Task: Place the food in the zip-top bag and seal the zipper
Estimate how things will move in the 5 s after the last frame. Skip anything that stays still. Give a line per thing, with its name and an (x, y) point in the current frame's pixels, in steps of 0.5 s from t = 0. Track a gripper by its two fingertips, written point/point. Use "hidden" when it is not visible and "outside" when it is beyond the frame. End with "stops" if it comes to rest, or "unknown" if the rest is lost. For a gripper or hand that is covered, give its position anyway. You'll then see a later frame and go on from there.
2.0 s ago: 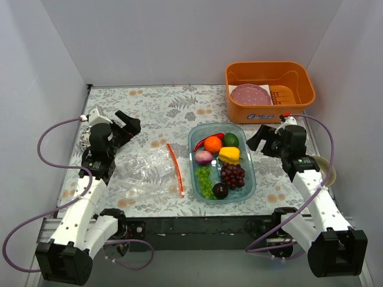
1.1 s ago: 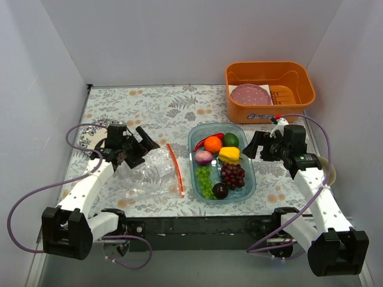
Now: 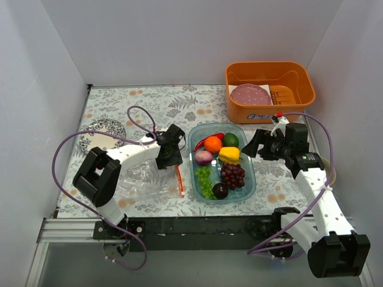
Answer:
clear zip-top bag with orange zipper: (150, 173) (150, 173) (150, 173) (153, 172) (157, 172) (159, 171) (161, 170) (164, 165) (163, 164) stops
robot's left gripper: (166, 168)/(176, 165) (168, 167)/(174, 166) (171, 169)/(172, 169) (173, 163)/(174, 163) (174, 163)/(174, 163) (176, 161)/(177, 161) (176, 161)/(177, 161) (160, 158)/(163, 157) (172, 156)/(188, 154) (177, 169)/(195, 171) (173, 166)/(188, 167)
robot's right gripper: (243, 149)/(257, 151) (241, 150)/(255, 152) (240, 151)/(254, 152) (234, 152)/(244, 152) (203, 158)/(208, 157) (188, 160)/(193, 160) (184, 164)/(184, 164) (186, 160)/(186, 160) (185, 160)/(185, 160) stops

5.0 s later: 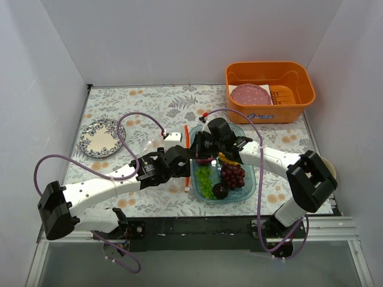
clear zip-top bag with orange zipper: (163, 161) (163, 161) (162, 161) (157, 161) (154, 161) (156, 160) (157, 160) (157, 160) (157, 159) (158, 159) (161, 159)
bunch of dark red grapes: (233, 176) (233, 176) (233, 176) (233, 176) (235, 176) (235, 176) (235, 177) (232, 172) (216, 157) (192, 145) (185, 149)
robot's left gripper: (173, 166)/(188, 167) (179, 165)/(186, 165) (175, 162)/(176, 162) (150, 158)/(151, 157) (157, 160)/(158, 160) (162, 159)/(163, 159) (164, 158)/(165, 158) (164, 158)/(165, 158) (164, 158)/(165, 158) (166, 157)/(167, 157) (167, 156)/(169, 156)
robot's right gripper: (185, 157)/(185, 157) (185, 157)/(185, 157) (186, 158)/(186, 158) (184, 158)/(184, 158) (185, 153)/(196, 151) (216, 171)/(233, 169) (223, 179)/(242, 177) (232, 173)/(232, 173) (214, 158)/(215, 158) (190, 145)/(191, 145) (184, 150)/(185, 150)

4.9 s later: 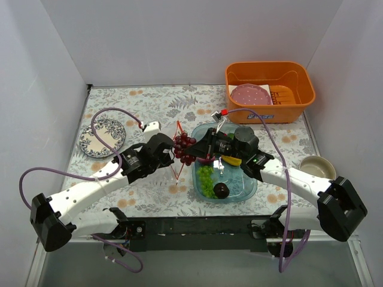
clear zip-top bag with orange zipper: (160, 159) (162, 161) (161, 163) (160, 163) (159, 164) (159, 164) (160, 166) (158, 165) (152, 166) stops
bunch of dark red grapes: (185, 148) (183, 155) (181, 158) (178, 161) (177, 166) (177, 169) (174, 163) (169, 165) (160, 167) (157, 167) (156, 167)
robot's left gripper: (168, 156)/(169, 156) (166, 156)/(167, 156) (165, 154)/(166, 153) (166, 154)/(167, 153) (161, 158)/(162, 157) (164, 156)/(165, 155) (165, 161)/(166, 160) (161, 156)/(162, 155) (146, 158)/(146, 157) stops
robot's right gripper: (185, 149)/(185, 149) (183, 155)/(184, 155) (178, 159)/(179, 159) (170, 161)/(171, 161) (173, 170)/(174, 170) (174, 172)/(175, 172) (166, 164)/(170, 162) (172, 152)/(182, 148) (177, 167)/(186, 165) (168, 169)/(177, 166) (171, 167)/(171, 167)

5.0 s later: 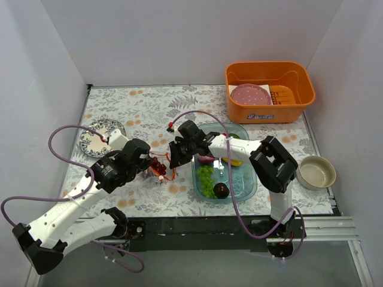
clear zip-top bag with orange zipper: (150, 166) (147, 161) (141, 154) (146, 153) (154, 154) (159, 155) stops
bunch of dark red grapes: (156, 167) (148, 169) (133, 172) (136, 173) (143, 172) (147, 172) stops
bunch of green grapes: (206, 181) (206, 181) (206, 181) (206, 181) (206, 181) (206, 181) (206, 182) (206, 182) (203, 179) (203, 172) (204, 163)
robot's left gripper: (144, 157)/(145, 157) (140, 157)/(141, 157) (129, 144)/(130, 143) (147, 157)/(148, 157) (157, 152)/(157, 151) (161, 150)/(162, 150) stops
robot's right gripper: (170, 167)/(171, 167) (165, 151)/(165, 151) (158, 133)/(158, 133) (167, 143)/(176, 141) (194, 152)/(209, 148) (201, 172)/(215, 170) (199, 178)/(212, 175) (201, 177)/(205, 177) (200, 175)/(203, 175) (204, 170)/(206, 170) (207, 162)/(209, 162)

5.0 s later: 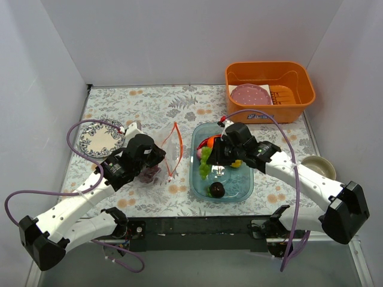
clear zip-top bag with orange zipper: (160, 155) (162, 155) (162, 154) (165, 154) (166, 155) (168, 155) stops
bunch of dark red grapes: (149, 172) (150, 172) (151, 172) (154, 171) (155, 171) stops
bunch of green grapes: (205, 163) (197, 154) (186, 142) (179, 149) (176, 152) (173, 154) stops
robot's right gripper: (207, 162)/(209, 161) (199, 154)/(201, 154) (189, 142)/(190, 141) (180, 153)/(181, 153) (168, 149)/(177, 146) (190, 151)/(201, 149) (209, 169)/(223, 168) (218, 155)/(236, 154) (225, 156)/(242, 151) (225, 160)/(240, 154) (220, 160)/(234, 155)

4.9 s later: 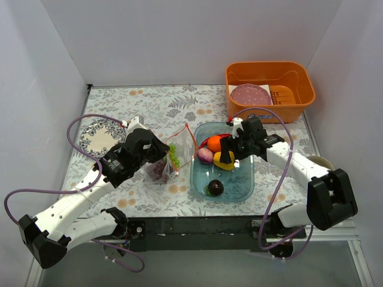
yellow bell pepper: (224, 160) (229, 162) (233, 163) (233, 169) (234, 175) (235, 178) (235, 178) (234, 176) (234, 175) (236, 178) (235, 174)
robot's right gripper: (220, 160)/(234, 155) (222, 158)/(236, 151) (223, 161)/(237, 153) (224, 167)/(238, 160) (224, 171)/(239, 165) (226, 177)/(239, 172) (225, 169)/(235, 166) (218, 166)/(233, 163) (223, 172)/(238, 167) (227, 175)/(238, 170) (226, 168)/(235, 165)

